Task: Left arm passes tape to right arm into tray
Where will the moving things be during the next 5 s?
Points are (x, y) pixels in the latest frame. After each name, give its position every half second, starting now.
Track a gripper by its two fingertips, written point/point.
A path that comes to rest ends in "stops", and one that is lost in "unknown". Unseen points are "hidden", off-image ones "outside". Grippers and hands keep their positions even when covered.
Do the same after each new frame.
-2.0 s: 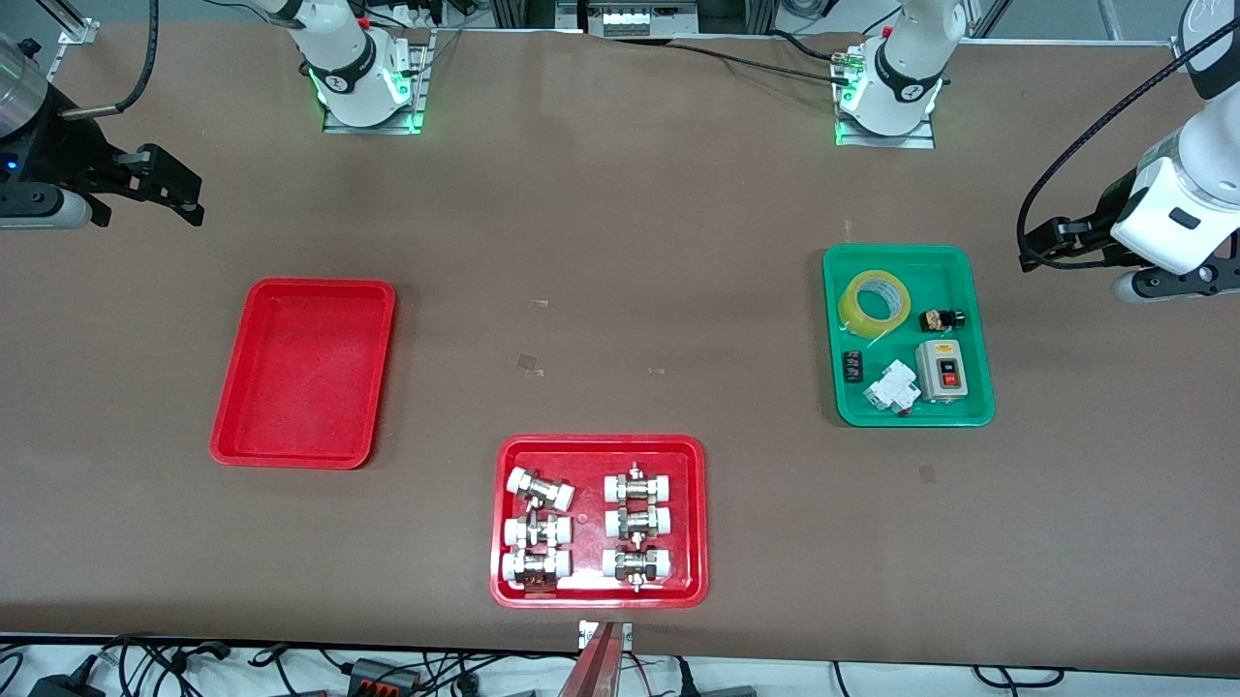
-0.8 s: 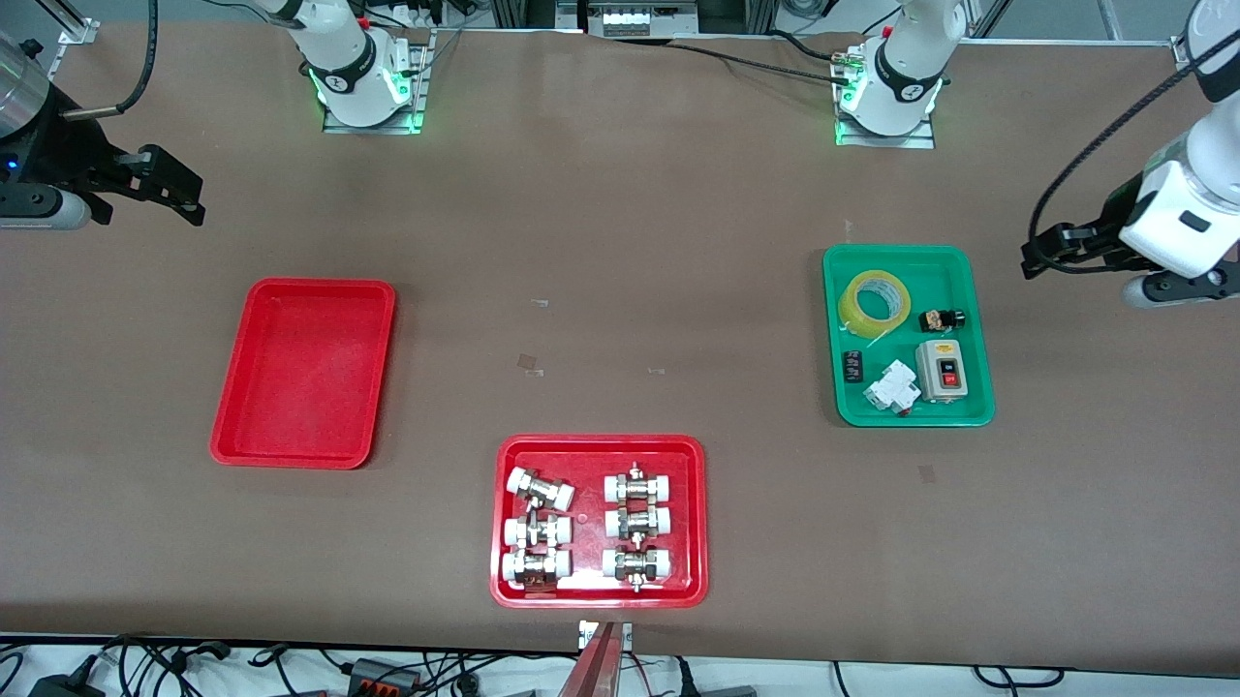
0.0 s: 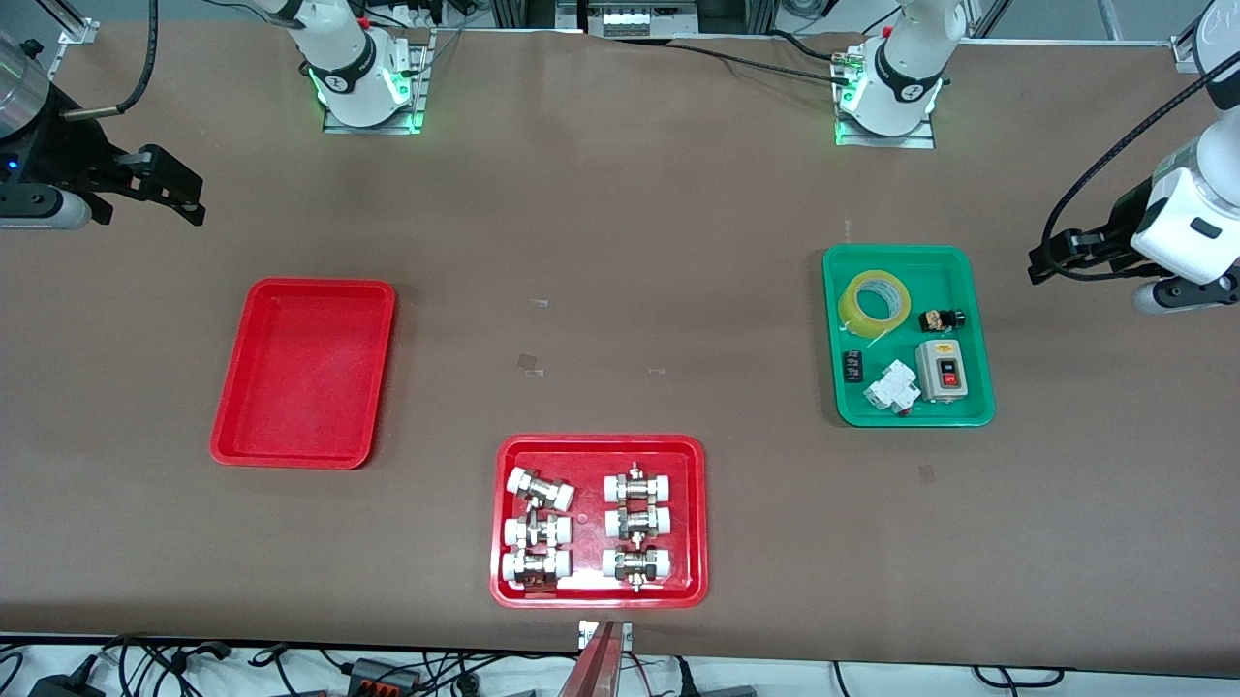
yellow tape roll: (874, 304) (874, 304) (874, 304) (874, 304) (874, 304) (874, 304) (878, 302) (885, 299) (855, 290) (806, 276) (720, 286)
robot's left gripper: (1034, 277)/(1108, 266) (1012, 273)/(1083, 263) (977, 276)/(1043, 267) (960, 271)/(1019, 261) (921, 283)/(975, 277) (870, 301)/(917, 299) (870, 301)/(905, 300) (890, 299)/(901, 299) (959, 274)/(973, 273) (891, 265)/(905, 266) (695, 279)/(708, 275)
robot's right gripper: (112, 217)/(197, 218) (112, 217)/(197, 218) (112, 217)/(197, 218) (112, 217)/(197, 218) (112, 217)/(197, 218) (113, 217)/(197, 219) (113, 217)/(197, 219) (113, 217)/(197, 219) (111, 217)/(196, 220) (126, 225)/(209, 228) (204, 228)/(272, 224)

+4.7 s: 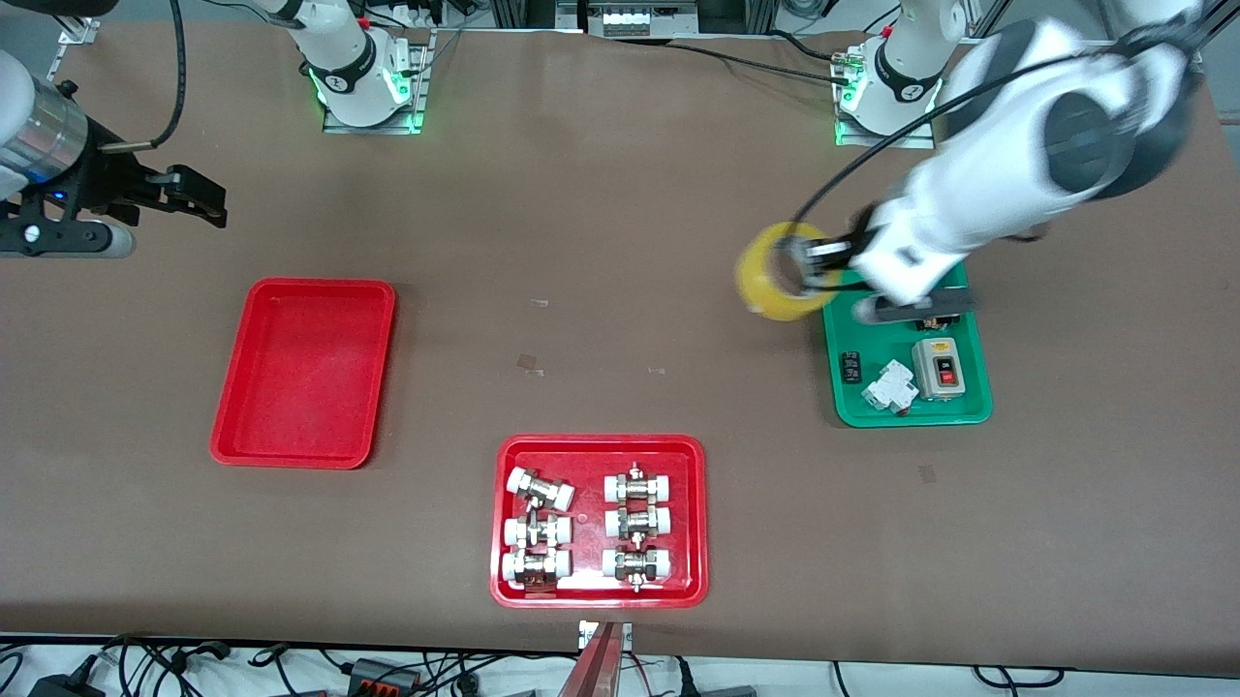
yellow tape roll: (787, 271) (678, 296) (570, 321) (552, 335) (537, 348) (527, 356) (528, 358) (514, 368) (440, 371) (342, 355) (321, 350)
robot's left gripper: (810, 269)/(824, 268) (645, 290)/(656, 284) (583, 300)/(591, 291) (533, 326)/(538, 314) (531, 331)/(535, 319) (532, 332)/(536, 320) (533, 335)/(538, 323) (589, 376)/(610, 331) (753, 308)/(809, 281) (859, 293)/(930, 281) (884, 274)/(955, 269)
robot's right gripper: (141, 218)/(221, 220) (249, 241)/(307, 234) (338, 305)/(371, 296) (420, 341)/(453, 335) (465, 344)/(502, 336) (489, 345)/(523, 338) (498, 347)/(521, 341) (498, 350)/(521, 344) (412, 360)/(431, 357) (305, 345)/(315, 337) (302, 343)/(308, 332)

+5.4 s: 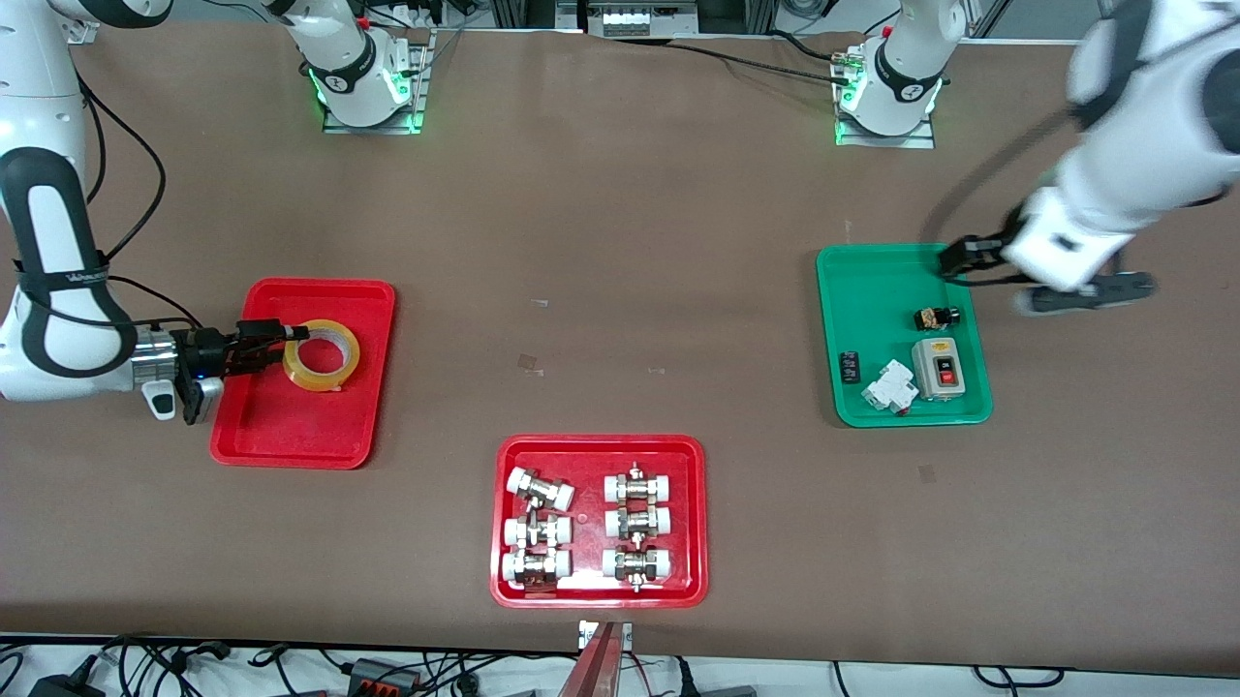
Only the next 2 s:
robot's left gripper: (947, 275)/(1015, 265) (970, 247)/(1044, 239) (954, 219)/(1030, 215) (951, 227)/(1026, 226) (956, 230)/(1032, 229)
robot's right gripper: (294, 352)/(306, 332) (266, 379)/(294, 346) (201, 376)/(251, 344) (141, 290)/(211, 277) (114, 221)/(189, 227)

